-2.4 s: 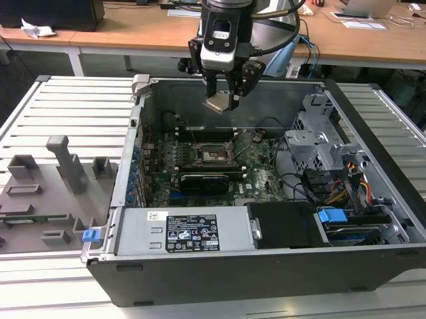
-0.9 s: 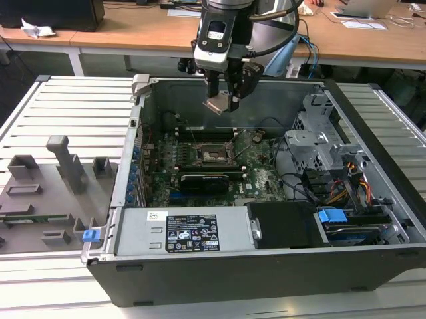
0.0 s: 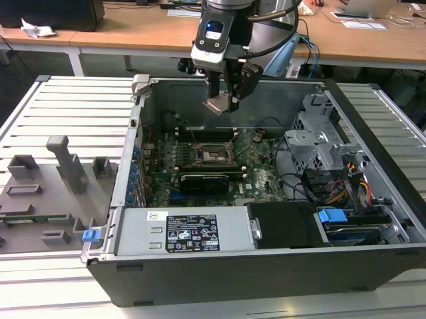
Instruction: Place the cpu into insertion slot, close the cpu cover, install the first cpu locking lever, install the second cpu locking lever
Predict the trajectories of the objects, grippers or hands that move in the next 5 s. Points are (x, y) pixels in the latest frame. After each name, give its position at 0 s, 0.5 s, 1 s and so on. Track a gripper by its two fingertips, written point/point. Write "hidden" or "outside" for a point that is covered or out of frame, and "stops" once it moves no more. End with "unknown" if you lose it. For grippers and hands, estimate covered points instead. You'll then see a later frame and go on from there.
square silver CPU: (219, 103) (219, 104) (220, 104) (220, 106) (220, 107) (220, 108) (220, 109) (220, 111) (220, 114) stops
gripper: (231, 112)/(215, 100) (231, 113)/(215, 101) (230, 114)/(216, 102) (230, 115)/(217, 102) (230, 115)/(218, 102) (230, 116)/(218, 103) (229, 118)/(218, 105) (228, 121)/(219, 108) (228, 123)/(220, 109) stops

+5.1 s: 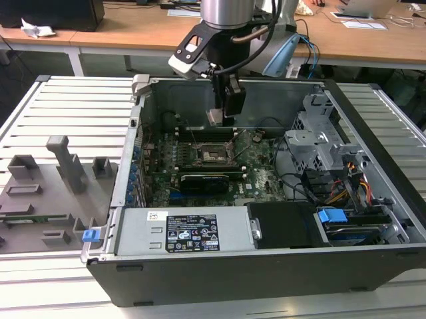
square silver CPU: (219, 116) (219, 117) (219, 118) (219, 120) (218, 123) (218, 126) (217, 129) (217, 131) (217, 133) (216, 136) (216, 140)
gripper: (227, 126)/(221, 112) (226, 127)/(221, 113) (226, 128)/(221, 114) (226, 130)/(221, 116) (225, 133)/(222, 119) (224, 137)/(221, 122) (224, 139)/(221, 124) (223, 140)/(221, 126) (223, 143)/(220, 128) (223, 145)/(220, 131) (222, 149)/(219, 134)

